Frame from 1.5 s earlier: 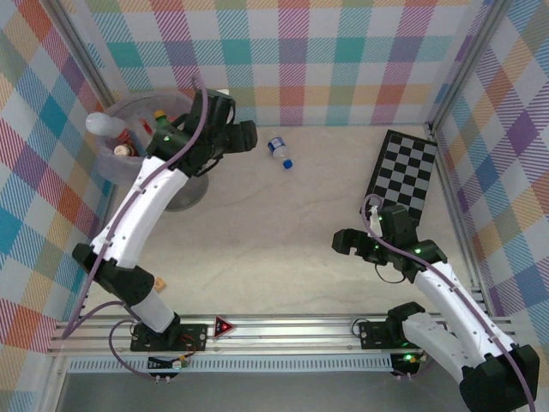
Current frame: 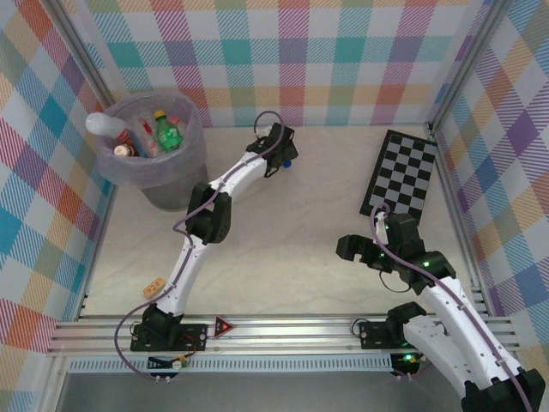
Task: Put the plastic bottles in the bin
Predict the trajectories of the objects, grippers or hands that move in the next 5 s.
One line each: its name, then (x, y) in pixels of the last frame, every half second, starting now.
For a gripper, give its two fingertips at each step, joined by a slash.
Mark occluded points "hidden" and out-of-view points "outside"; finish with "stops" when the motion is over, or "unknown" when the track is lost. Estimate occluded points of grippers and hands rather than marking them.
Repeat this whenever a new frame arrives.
blue-capped clear bottle: (280, 151) (272, 148) (273, 141) (235, 123) (187, 103) (178, 104) (178, 111) (178, 116) stops
robot's left gripper: (265, 160)/(287, 150) (267, 158)/(280, 151) (267, 154)/(280, 150) (259, 120)/(275, 116) (175, 111)/(190, 102) (171, 123)/(187, 115) (158, 113)/(181, 102) (166, 115)/(182, 110) (162, 107)/(180, 100) (36, 107)/(53, 90) (88, 133)/(97, 122)

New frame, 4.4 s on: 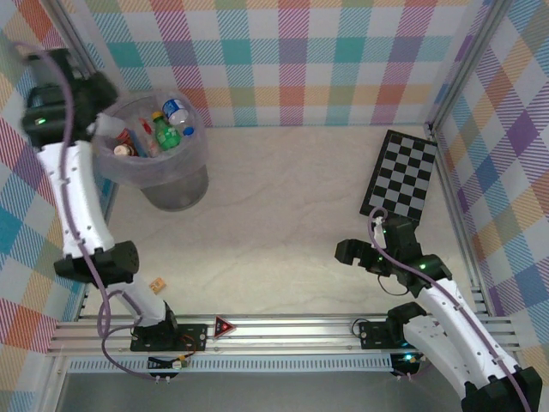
robot's left gripper: (86, 100)/(104, 87) (70, 119)/(82, 105) (101, 139)/(109, 131) (91, 134)/(103, 122) (93, 125)/(102, 115) (112, 132)/(120, 126) (107, 132)/(121, 120) (89, 139)/(107, 123) (131, 177)/(166, 167) (161, 208)/(193, 203) (166, 200)/(197, 197)
robot's right gripper: (338, 251)/(361, 259) (338, 253)/(361, 261) (337, 254)/(360, 263) (336, 253)/(360, 261) (336, 253)/(360, 261) (336, 253)/(359, 262) (335, 251)/(359, 259) (336, 247)/(360, 255) (350, 218)/(380, 221) (365, 219)/(397, 220) (365, 211)/(396, 211)

